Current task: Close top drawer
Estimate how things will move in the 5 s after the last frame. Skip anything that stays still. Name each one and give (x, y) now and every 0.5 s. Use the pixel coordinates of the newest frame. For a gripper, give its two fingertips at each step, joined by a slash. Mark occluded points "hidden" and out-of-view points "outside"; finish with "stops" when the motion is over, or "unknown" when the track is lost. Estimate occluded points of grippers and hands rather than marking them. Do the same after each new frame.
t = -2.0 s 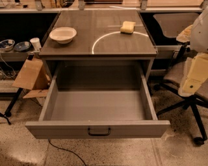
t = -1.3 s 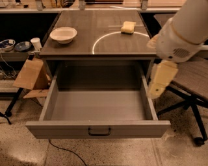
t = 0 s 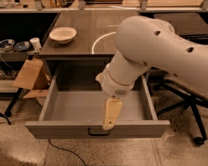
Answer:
gray top drawer: (99, 104) (99, 104) (99, 104) (99, 104) (99, 104) (99, 104) (99, 104) (99, 102) (99, 101) (99, 97) (99, 92)
gripper: (108, 129)/(106, 126) (80, 141)/(79, 138) (69, 145)/(68, 143) (60, 147)/(60, 144) (49, 144)/(50, 142) (46, 144)/(48, 142) (54, 148)/(55, 146) (56, 146)/(56, 144) (48, 142)/(49, 140) (45, 142)/(46, 141) (39, 147)/(39, 145)

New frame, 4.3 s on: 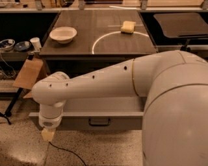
gray top drawer: (99, 98) (99, 94) (99, 90) (99, 88) (99, 88) (99, 88) (99, 87) (99, 85) (99, 83) (99, 81) (99, 78)
gripper: (47, 141)/(48, 139) (41, 145)/(42, 143) (43, 145)/(44, 143) (51, 141)/(51, 139) (58, 134)/(58, 132) (64, 125)/(64, 123) (62, 116)/(62, 114) (57, 111)/(58, 110) (52, 112)/(52, 111) (46, 113)/(47, 112) (45, 112)/(45, 110)

